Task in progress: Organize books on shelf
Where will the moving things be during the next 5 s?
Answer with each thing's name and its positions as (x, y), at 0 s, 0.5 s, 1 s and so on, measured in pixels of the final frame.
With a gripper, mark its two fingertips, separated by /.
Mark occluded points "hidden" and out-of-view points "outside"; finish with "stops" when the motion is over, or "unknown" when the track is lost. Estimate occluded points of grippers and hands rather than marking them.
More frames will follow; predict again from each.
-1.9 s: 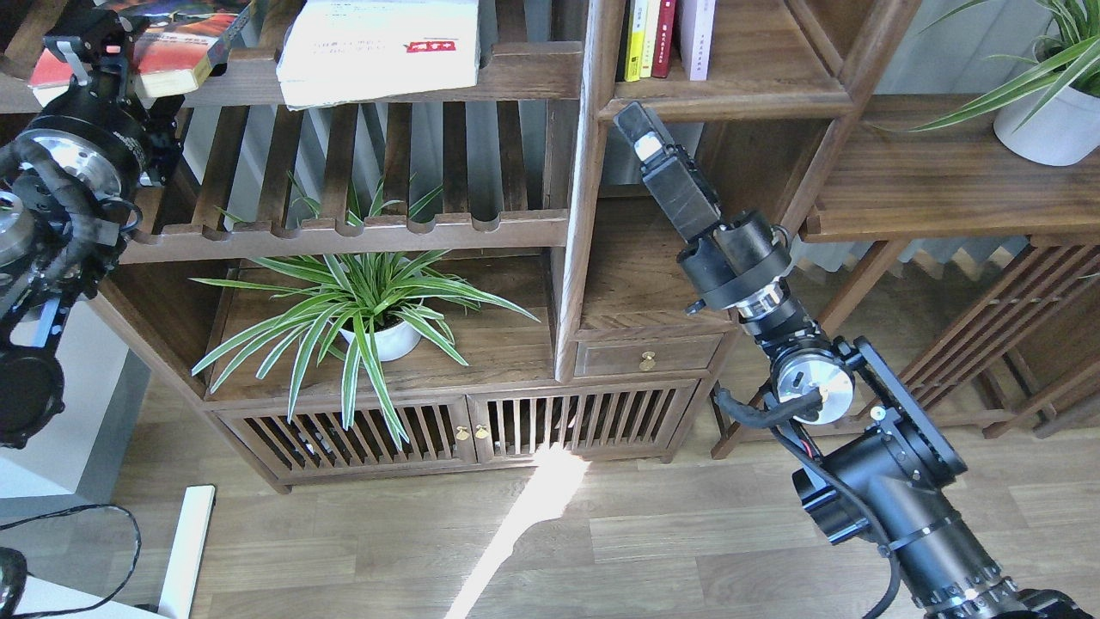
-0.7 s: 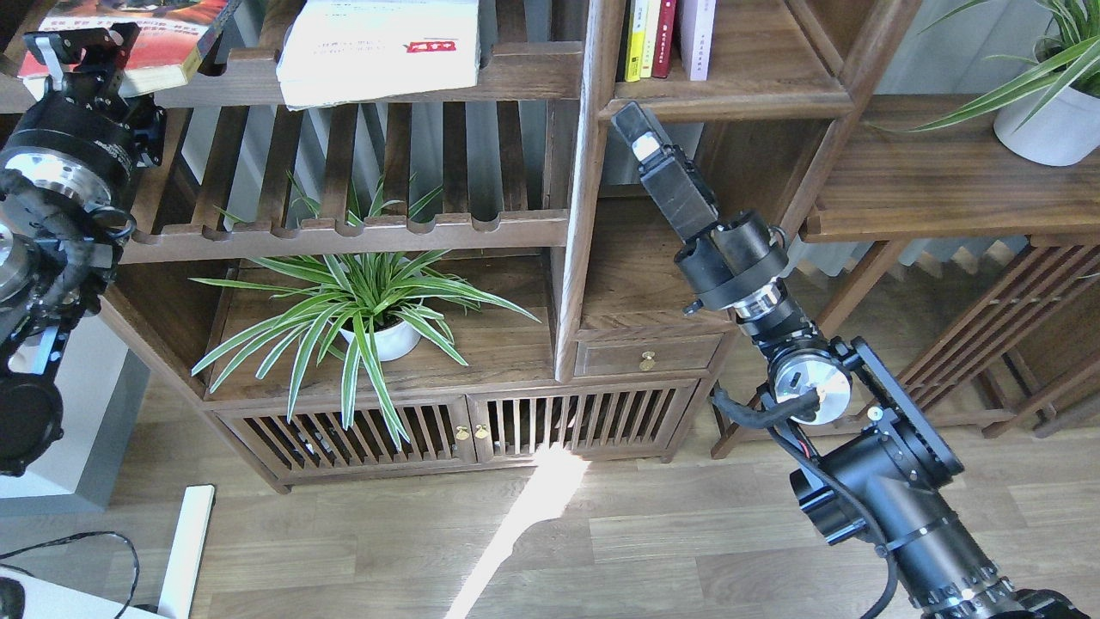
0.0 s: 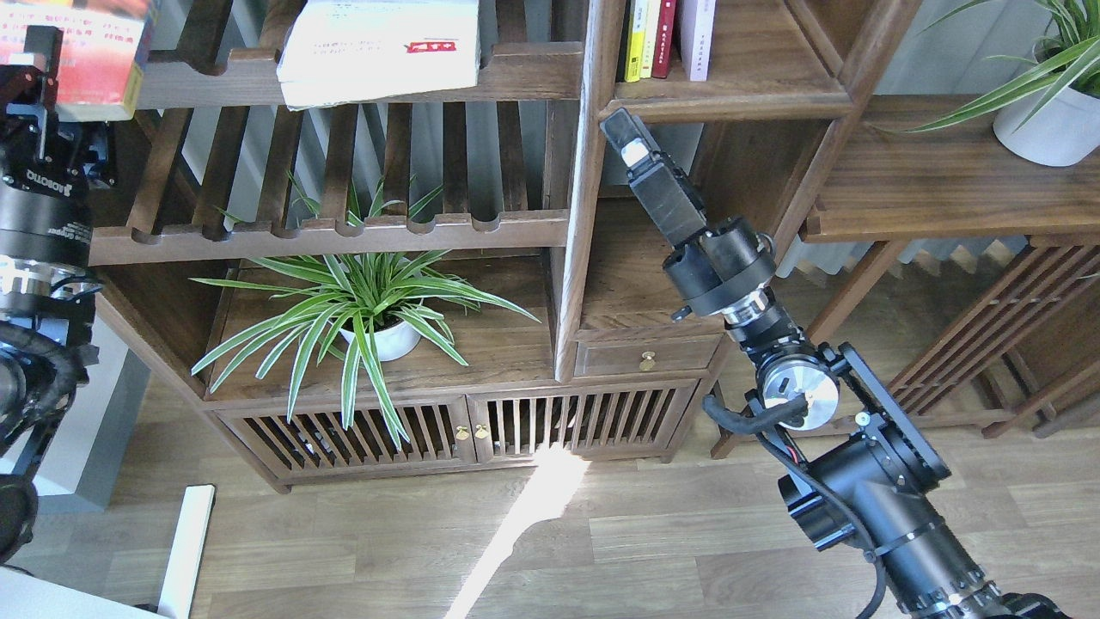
red book with globe cover: (72, 38) (110, 72) (106, 62) (113, 65) (203, 78) (293, 91) (356, 100) (409, 105) (409, 112) (437, 123) (442, 126)
robot's left gripper: (81, 35)/(81, 35) (132, 103)/(132, 103) (145, 105)/(145, 105) (130, 73)/(130, 73) (206, 137)/(206, 137) (298, 134)/(298, 134) (367, 146)/(367, 146) (409, 160)/(409, 160) (409, 165)/(409, 165) (439, 176)/(439, 176) (439, 178)/(439, 178)
robot's right gripper: (668, 79)/(582, 143) (631, 87)/(547, 153) (596, 114)/(518, 183) (575, 134)/(502, 205) (571, 134)/(499, 205) (559, 142)/(489, 214) (555, 131)/(483, 205) (548, 89)/(471, 166) (538, 93)/(462, 172) (538, 86)/(461, 164) (524, 86)/(467, 144)

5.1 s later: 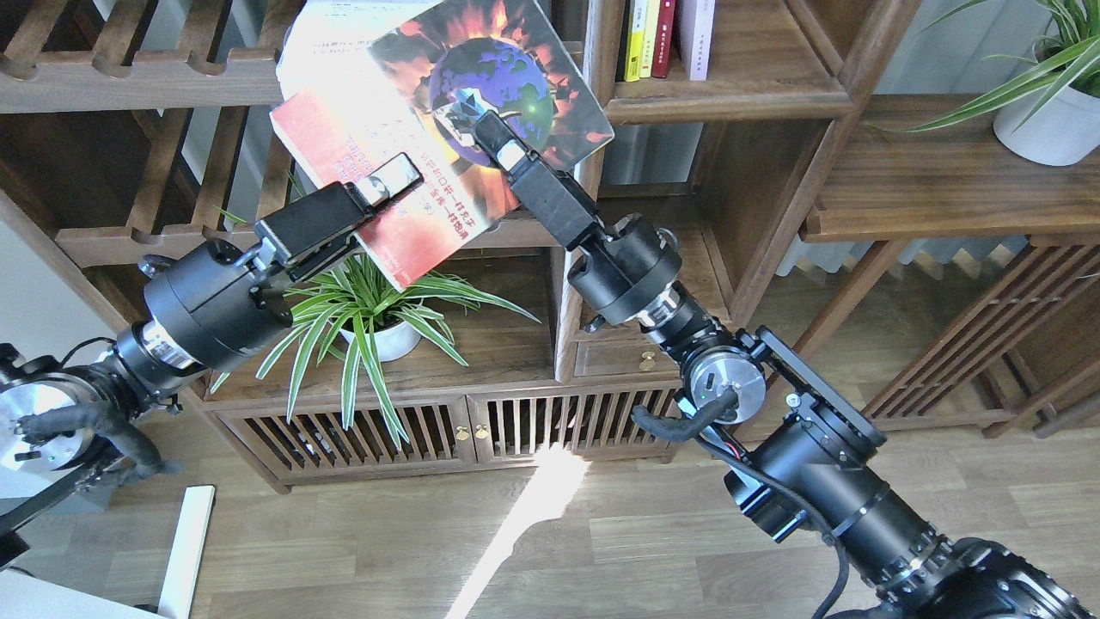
red book with globe cover: (442, 126) (443, 120) (443, 120) (449, 117) (457, 115) (462, 114) (460, 118) (618, 102) (737, 81) (768, 47) (802, 29)
robot's left gripper: (438, 177)/(438, 177) (440, 172)/(440, 172) (441, 172)/(441, 172) (435, 164)/(447, 182) (377, 103)/(443, 197) (345, 116)/(416, 215) (216, 103)/(299, 187) (166, 101)/(252, 181) (165, 109)/(250, 187) (169, 128)/(251, 204) (171, 132)/(254, 207)
robot's right gripper: (520, 87)/(468, 140) (510, 97)/(463, 145) (496, 102)/(467, 131) (493, 109)/(489, 113) (495, 110)/(490, 114) (493, 108)/(490, 111) (479, 113)/(478, 114) (615, 103)/(614, 104) (745, 74)/(745, 75) (773, 43)/(773, 43) outside

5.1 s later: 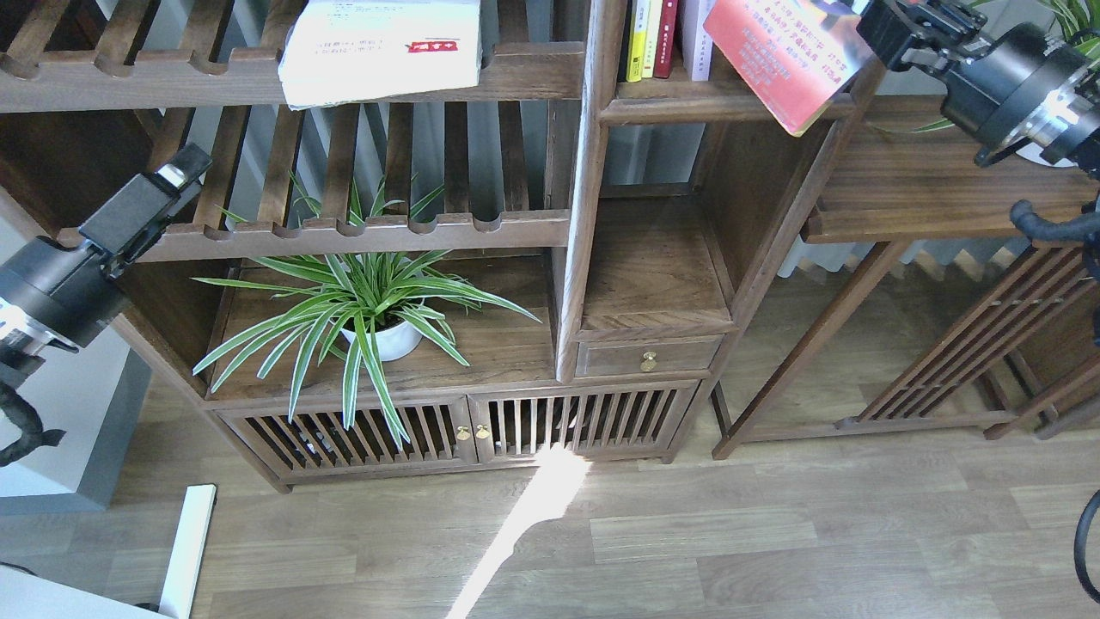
red book with globe cover: (808, 26) (810, 22) (812, 20) (815, 17) (785, 17) (774, 13) (764, 11) (746, 14) (745, 14) stops
robot's left gripper: (173, 133)/(254, 208) (176, 140)/(257, 214) (178, 152)/(259, 224) (182, 157)/(262, 228) (185, 161)/(265, 231) stops

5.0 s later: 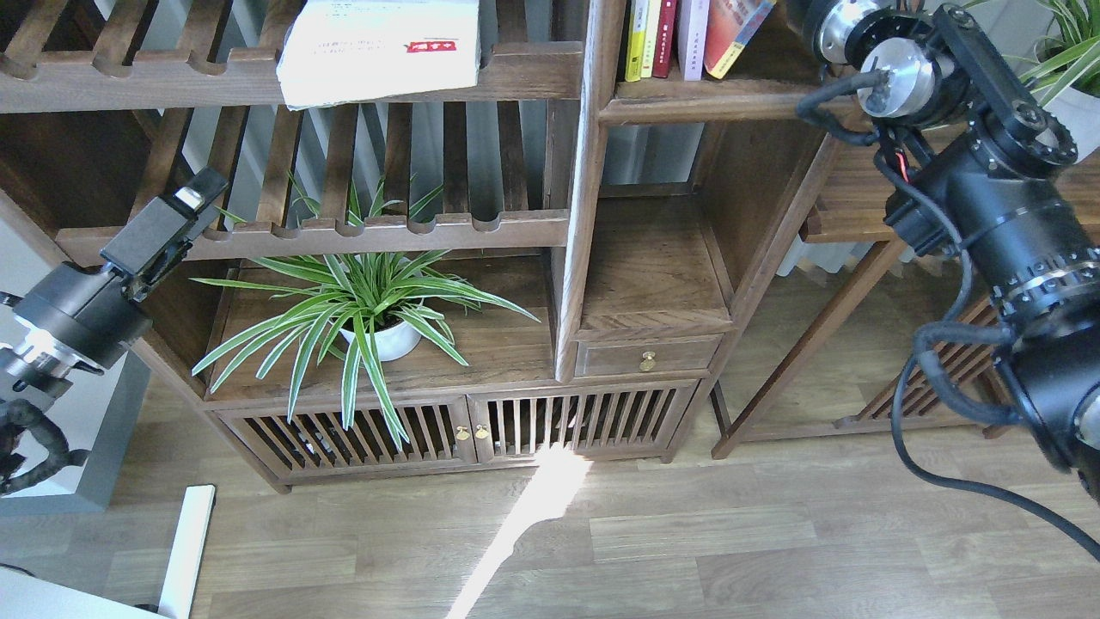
red book with globe cover: (739, 21) (733, 21) (720, 19) (712, 23) stops
robot's left gripper: (191, 159)/(272, 228) (191, 158)/(272, 227) (190, 161)/(271, 229) (190, 163)/(271, 231) (196, 166)/(276, 233) (204, 167)/(283, 235) (195, 153)/(278, 218) (181, 98)/(271, 166) (202, 91)/(290, 158) (271, 83)/(359, 146) (330, 61)/(424, 111)

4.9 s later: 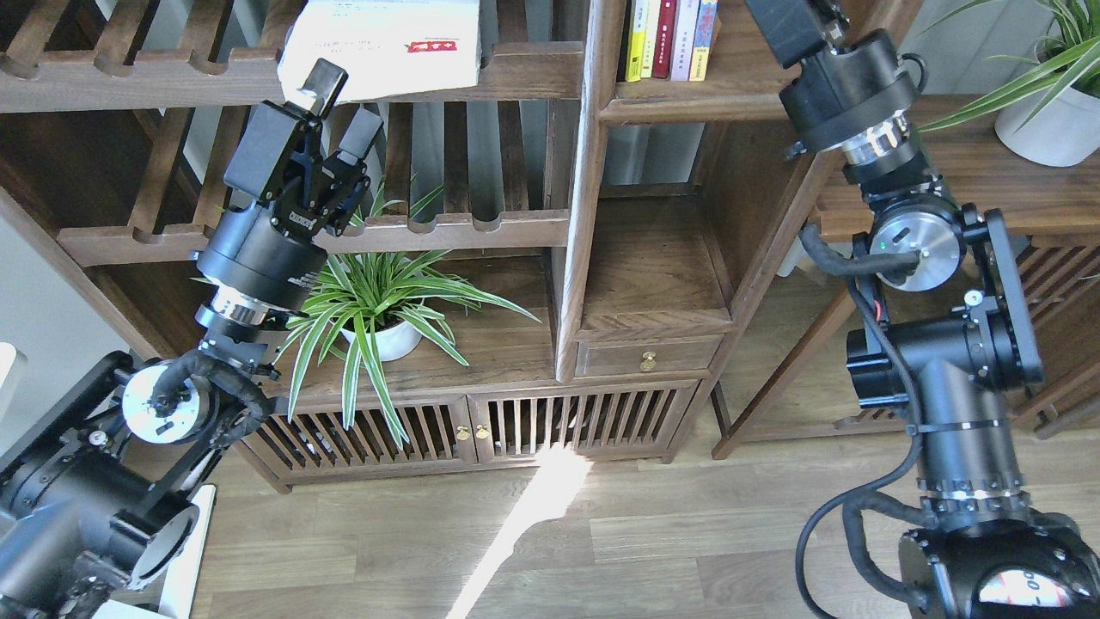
white book with red label: (382, 41) (382, 41) (382, 41) (382, 41) (382, 41) (382, 41) (382, 41) (382, 36) (380, 25) (388, 4) (351, 17)
robot's left gripper: (331, 64)/(424, 117) (365, 90)/(455, 115) (335, 94)/(423, 109) (337, 74)/(425, 91) (340, 50)/(426, 69) (339, 36)/(419, 53) (345, 32)/(403, 43) (363, 26)/(384, 29) (369, 7)/(375, 8) outside outside

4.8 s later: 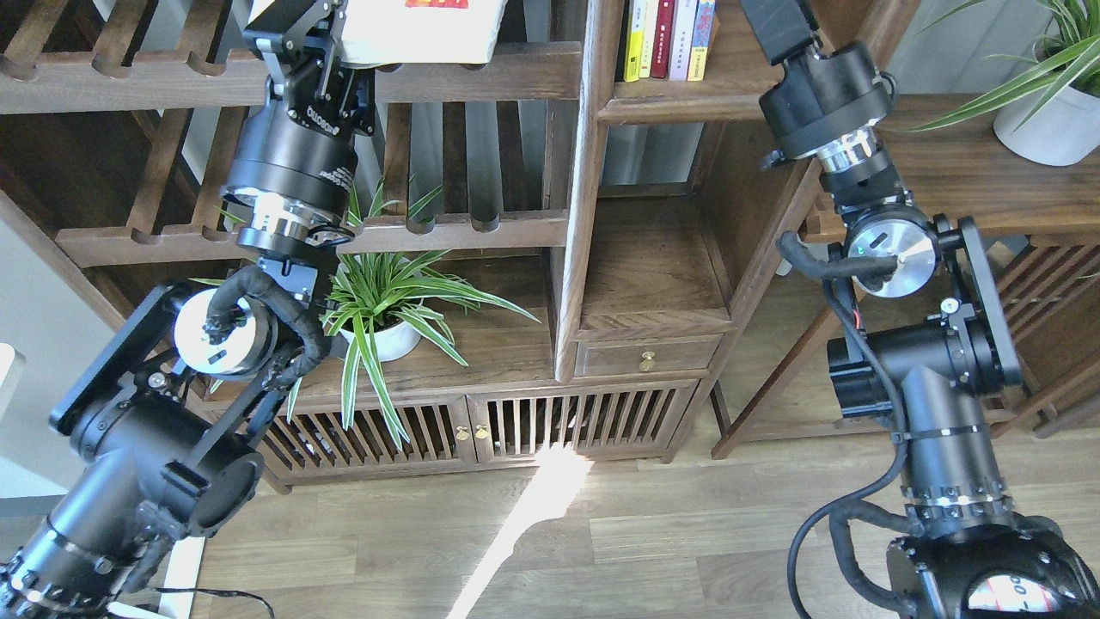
white book with red label: (382, 9) (300, 30) (285, 64) (270, 110) (272, 100) (315, 79) (379, 70) (403, 59) (423, 55) (454, 59) (458, 44)
robot's left gripper: outside (293, 3)/(296, 4) (262, 60)/(265, 61) (253, 139)/(253, 139) (244, 133)/(244, 133) (291, 64)/(291, 64) (370, 70)/(370, 70) (383, 28)/(383, 28) (391, 28)/(391, 28) (435, 42)/(435, 42) outside
robot's right gripper: outside outside outside outside/(641, 22) outside/(644, 56) outside/(640, 62) (706, 12)/(616, 74) (703, 1)/(608, 61) outside/(606, 55) outside/(596, 16) outside/(568, 28)

